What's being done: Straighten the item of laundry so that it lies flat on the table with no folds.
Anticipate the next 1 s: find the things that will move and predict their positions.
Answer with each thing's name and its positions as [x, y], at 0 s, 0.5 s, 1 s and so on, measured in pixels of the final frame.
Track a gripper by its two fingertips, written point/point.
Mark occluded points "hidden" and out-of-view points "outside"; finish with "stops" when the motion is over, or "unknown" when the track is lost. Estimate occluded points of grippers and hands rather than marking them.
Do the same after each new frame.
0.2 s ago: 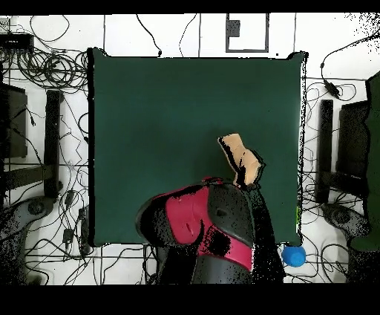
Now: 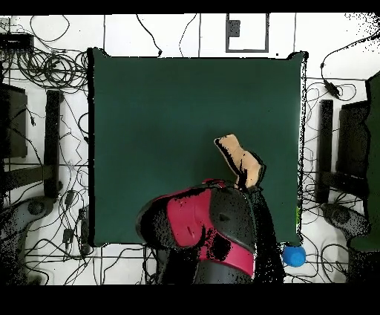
tan cloth: [240, 162] [239, 169] [243, 164]
gripper: [252, 186]/[252, 186] [254, 190]/[254, 190] [265, 167]/[265, 167]

